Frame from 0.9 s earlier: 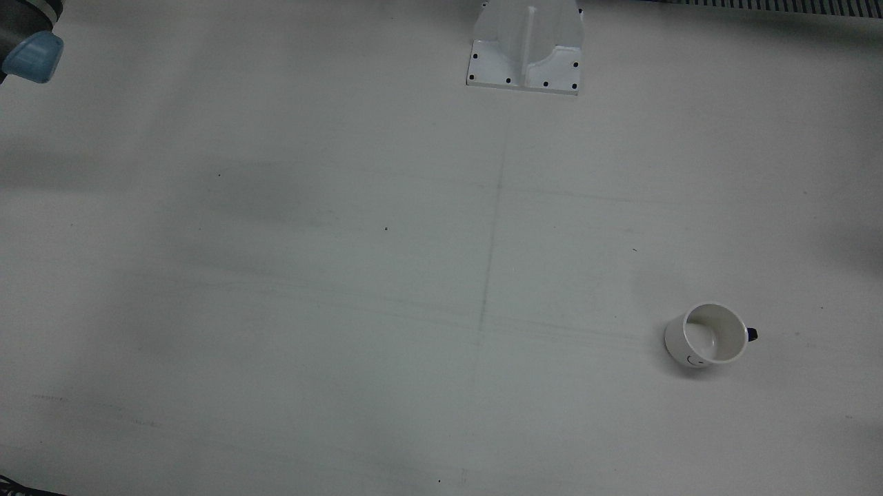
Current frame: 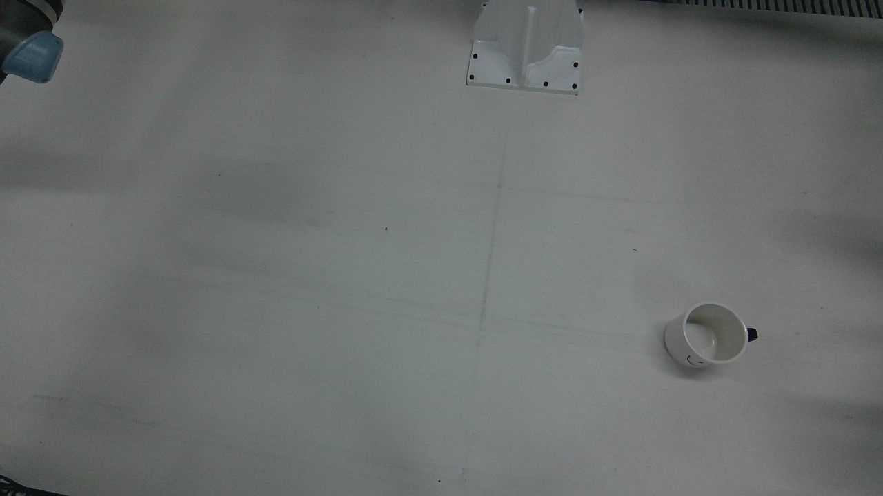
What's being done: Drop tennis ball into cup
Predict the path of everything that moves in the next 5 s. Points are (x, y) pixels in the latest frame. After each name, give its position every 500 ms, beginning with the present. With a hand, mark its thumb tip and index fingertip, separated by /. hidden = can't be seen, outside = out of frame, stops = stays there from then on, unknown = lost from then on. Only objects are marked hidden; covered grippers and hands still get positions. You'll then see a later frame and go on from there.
yellow tennis ball: hidden hidden (809, 307) (767, 316) (745, 314) (738, 314) (731, 314) (731, 315) (726, 320) (712, 332) (705, 339)
five-fingered robot hand: outside outside (760, 279)/(741, 361) (725, 288)/(704, 367) (708, 287)/(685, 366) (704, 290)/(679, 367) (700, 292)/(673, 369) (702, 293)/(678, 376) (710, 293)/(690, 386) (726, 293)/(710, 401) (735, 293)/(722, 409)

